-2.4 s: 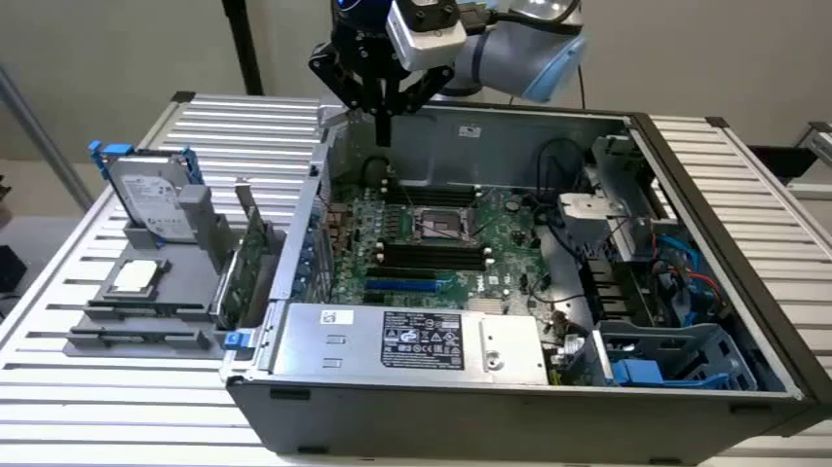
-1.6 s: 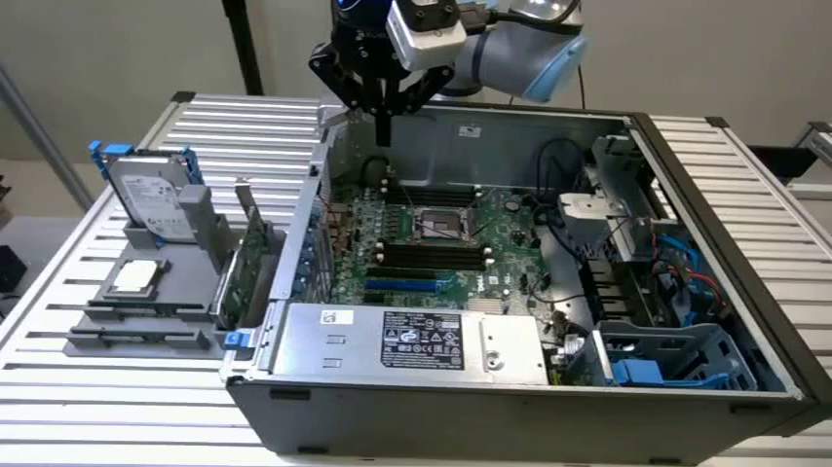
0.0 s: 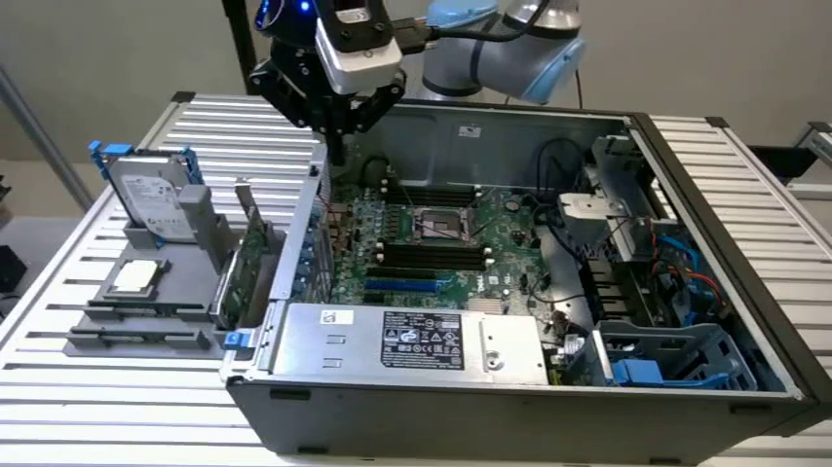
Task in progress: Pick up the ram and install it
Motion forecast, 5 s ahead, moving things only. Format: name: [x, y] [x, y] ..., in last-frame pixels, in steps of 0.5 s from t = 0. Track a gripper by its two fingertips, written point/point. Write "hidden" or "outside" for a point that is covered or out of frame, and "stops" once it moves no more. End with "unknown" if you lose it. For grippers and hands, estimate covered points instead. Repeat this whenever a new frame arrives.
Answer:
gripper: [340, 160]/[340, 160] [319, 167]/[319, 167] [297, 175]/[297, 175] [271, 180]/[271, 180] [240, 183]/[240, 183] [215, 186]/[215, 186] [190, 188]/[190, 188] [165, 191]/[165, 191] [141, 194]/[141, 194] [117, 198]/[117, 198] [96, 202]/[96, 202]

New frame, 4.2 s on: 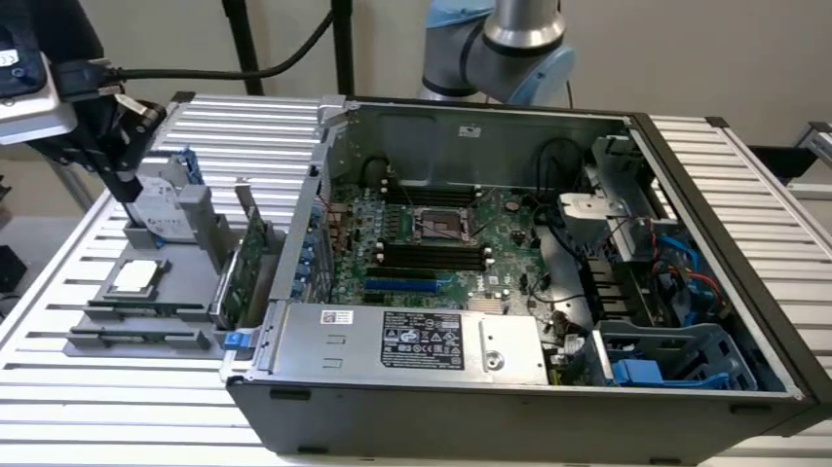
gripper: [131, 196]/[131, 196] [107, 200]/[107, 200] [93, 204]/[93, 204] [89, 207]/[89, 207] stops

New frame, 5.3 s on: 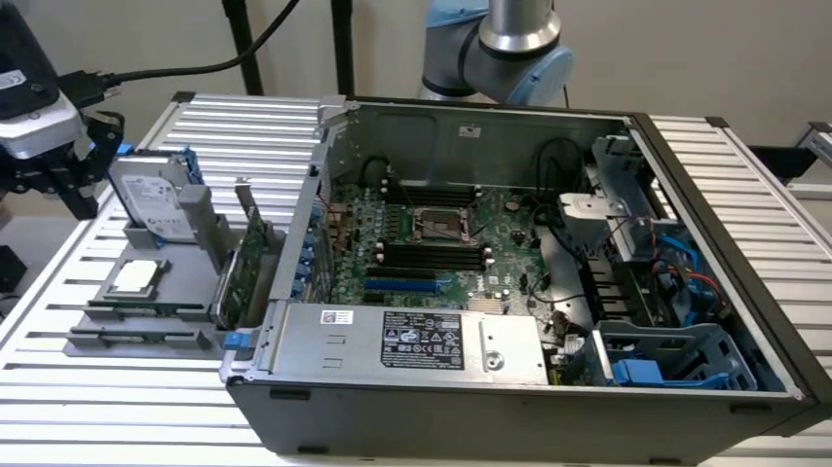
gripper: [89, 213]/[89, 213] [89, 214]/[89, 214] [89, 215]/[89, 215] [89, 217]/[89, 217] [90, 218]/[90, 218] [90, 221]/[90, 221] [91, 223]/[91, 223] [93, 227]/[93, 227] [95, 231]/[95, 231] [96, 235]/[96, 235] [98, 238]/[98, 238]

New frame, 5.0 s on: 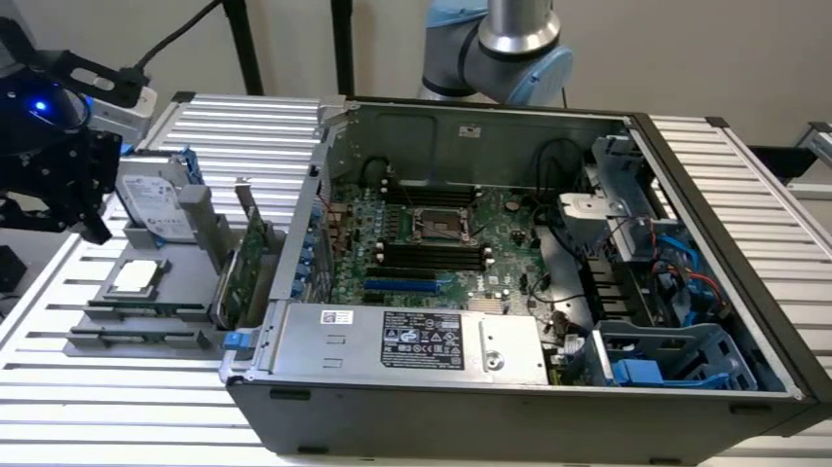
gripper: [98, 238]/[98, 238] [99, 241]/[99, 241] [101, 244]/[101, 244] [102, 247]/[102, 247] [104, 250]/[104, 250] [101, 259]/[101, 259] [106, 237]/[69, 308] [110, 244]/[74, 316] [114, 250]/[79, 322] [118, 256]/[83, 327] [122, 261]/[87, 332]

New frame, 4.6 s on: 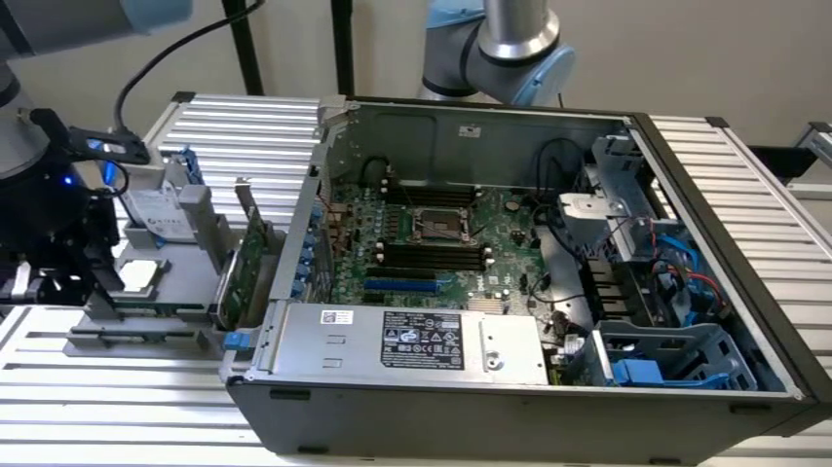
gripper: [119, 257]/[84, 328] [123, 262]/[88, 333] [127, 267]/[92, 338] [131, 273]/[97, 342] [135, 277]/[100, 347] [139, 282]/[104, 351] [142, 287]/[108, 355] [145, 291]/[112, 359] [148, 296]/[116, 363] [151, 299]/[120, 366] [141, 336]/[141, 336]

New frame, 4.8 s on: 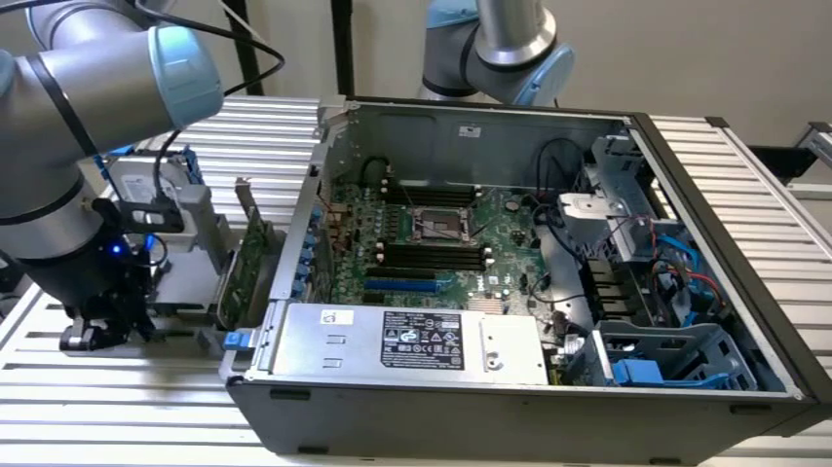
green RAM stick: [137, 336] [137, 336] [137, 336] [137, 336] [137, 336] [131, 330] [122, 320] [115, 309] [108, 298] [109, 285] [115, 270]
gripper: [141, 336]/[141, 336] [141, 336]/[141, 336] [141, 336]/[141, 336] [141, 336]/[141, 336] [141, 336]/[141, 336] [139, 333]/[139, 333] [131, 323]/[131, 323] [122, 312]/[122, 312] [114, 300]/[114, 300] [113, 287]/[113, 287] [116, 273]/[116, 273]

